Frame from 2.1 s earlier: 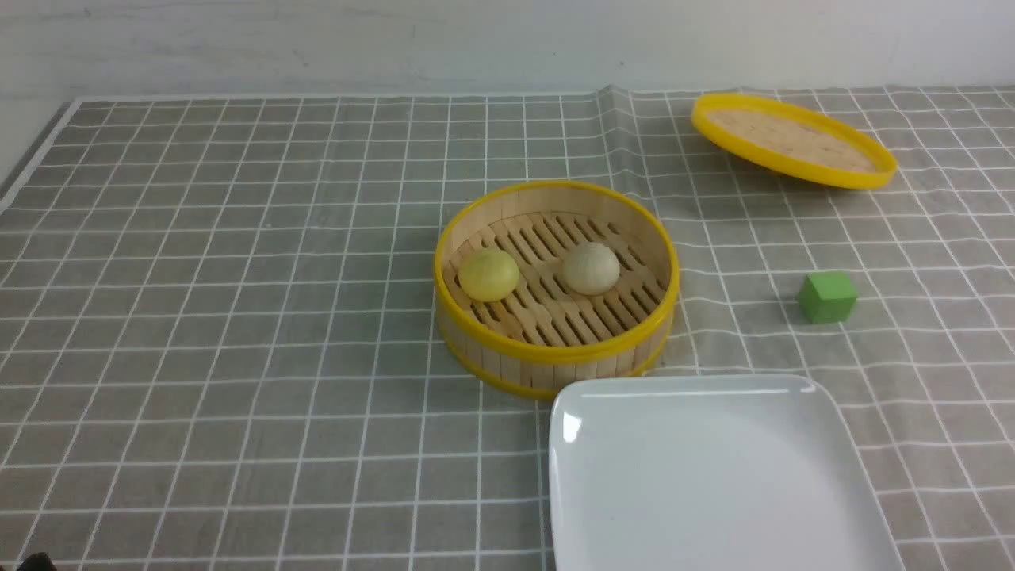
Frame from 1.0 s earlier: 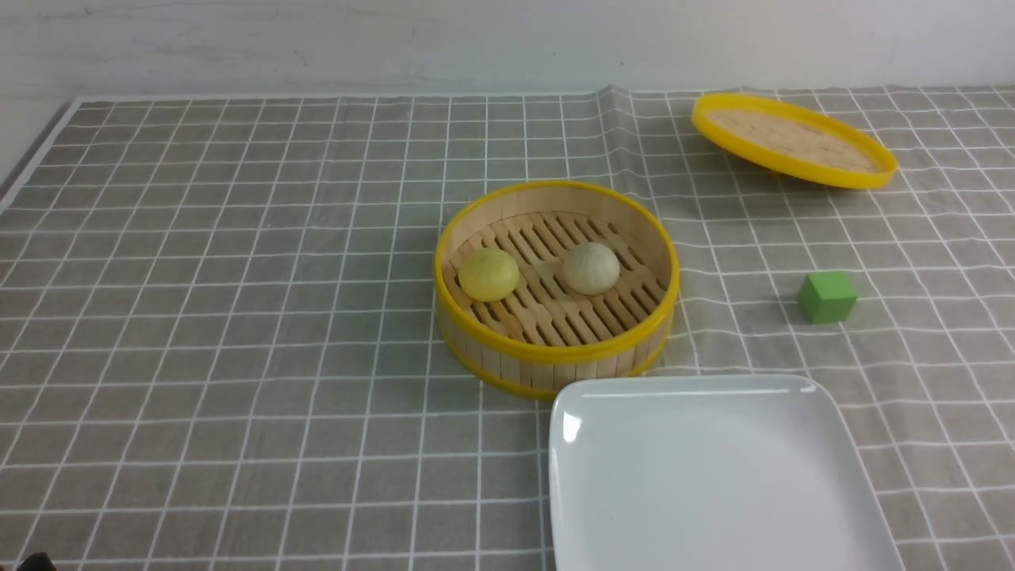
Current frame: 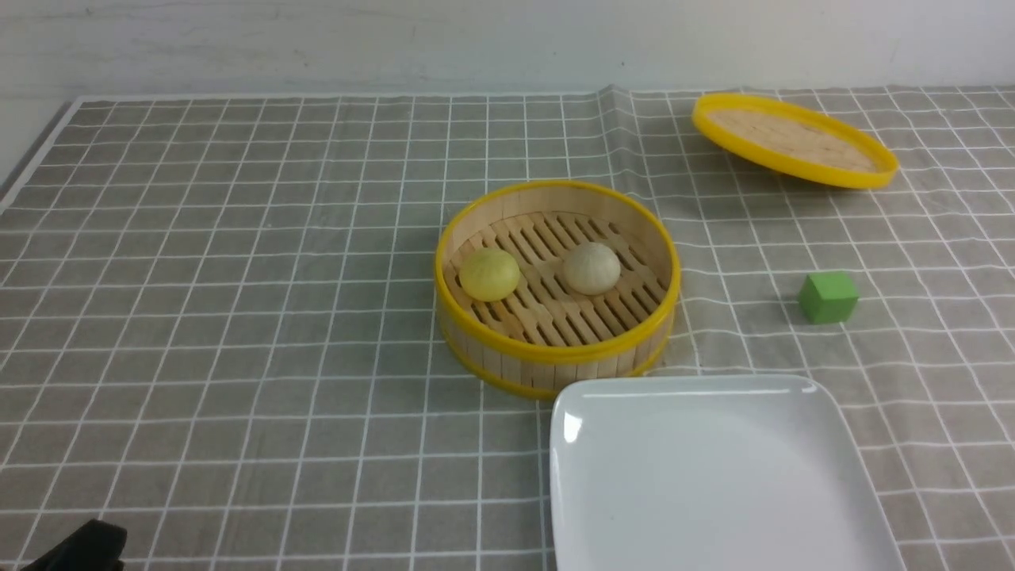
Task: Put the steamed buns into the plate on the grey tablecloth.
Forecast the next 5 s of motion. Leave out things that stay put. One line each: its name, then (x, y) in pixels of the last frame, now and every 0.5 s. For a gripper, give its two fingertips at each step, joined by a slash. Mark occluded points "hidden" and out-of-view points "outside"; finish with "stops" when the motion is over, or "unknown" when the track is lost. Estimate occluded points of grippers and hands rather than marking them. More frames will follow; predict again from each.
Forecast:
white steamed bun: (590, 268) (590, 268) (590, 268) (590, 268) (590, 268) (611, 291) (709, 400) (765, 468) (759, 475) stops
robot's left gripper: (99, 563)/(102, 535) (58, 512)/(61, 502) outside outside outside outside (119, 558)/(132, 553) (109, 467)/(124, 461) (205, 322)/(240, 310) (451, 233)/(499, 231) (477, 262)/(520, 266)
robot's right gripper: outside outside (766, 371)/(769, 371) (624, 211)/(643, 206) (567, 244)/(613, 236) (596, 242)/(600, 242) (770, 325)/(774, 324) (721, 455)/(754, 450) (801, 358)/(865, 341) (964, 393)/(967, 393) (980, 410)/(988, 408)

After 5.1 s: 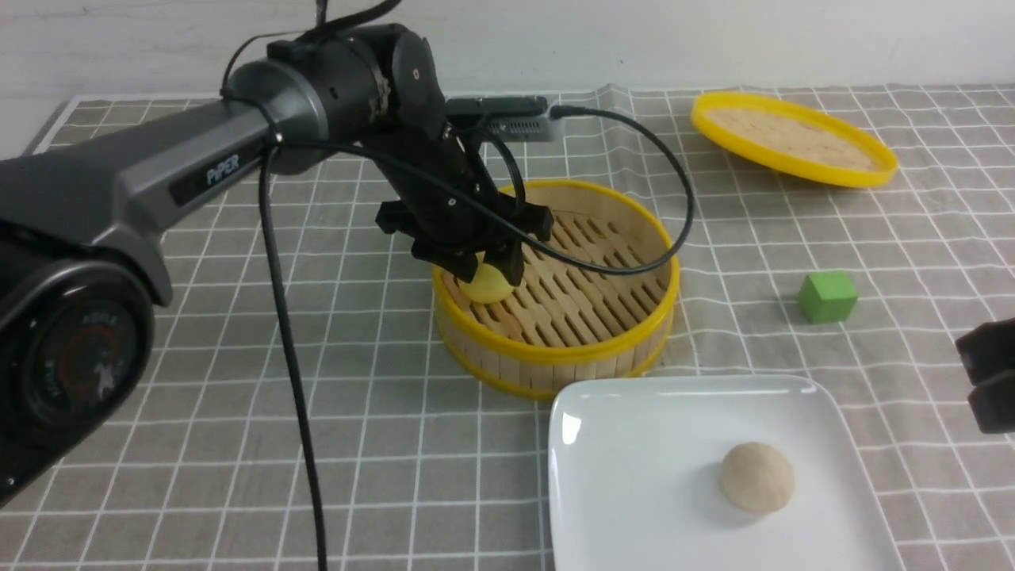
yellow steamed bun: (489, 274) (485, 278) (533, 293) (635, 430) (650, 495) (650, 506) (650, 518) stops
robot's left gripper: (477, 272)/(520, 275) (482, 281)/(483, 281) (499, 229)/(502, 229) (635, 450)/(638, 451) (633, 489)/(650, 499) (627, 391)/(685, 420) (624, 273)/(624, 274) (615, 268)/(615, 268) (550, 166)/(551, 166) outside (32, 245)/(36, 246)
robot's right gripper: (979, 410)/(989, 408) (977, 410)/(991, 408) (976, 410)/(991, 408) outside outside outside outside outside outside outside outside

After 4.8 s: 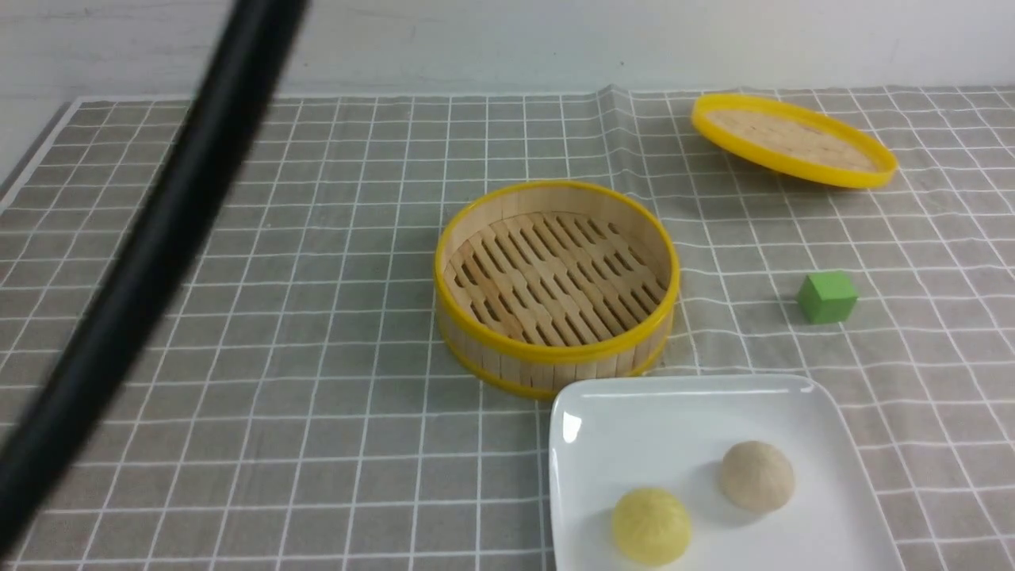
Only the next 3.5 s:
robot's left gripper: outside (200, 293)/(204, 296) (280, 443)/(286, 448) (202, 507)/(210, 512) (38, 508)/(50, 508) outside outside outside

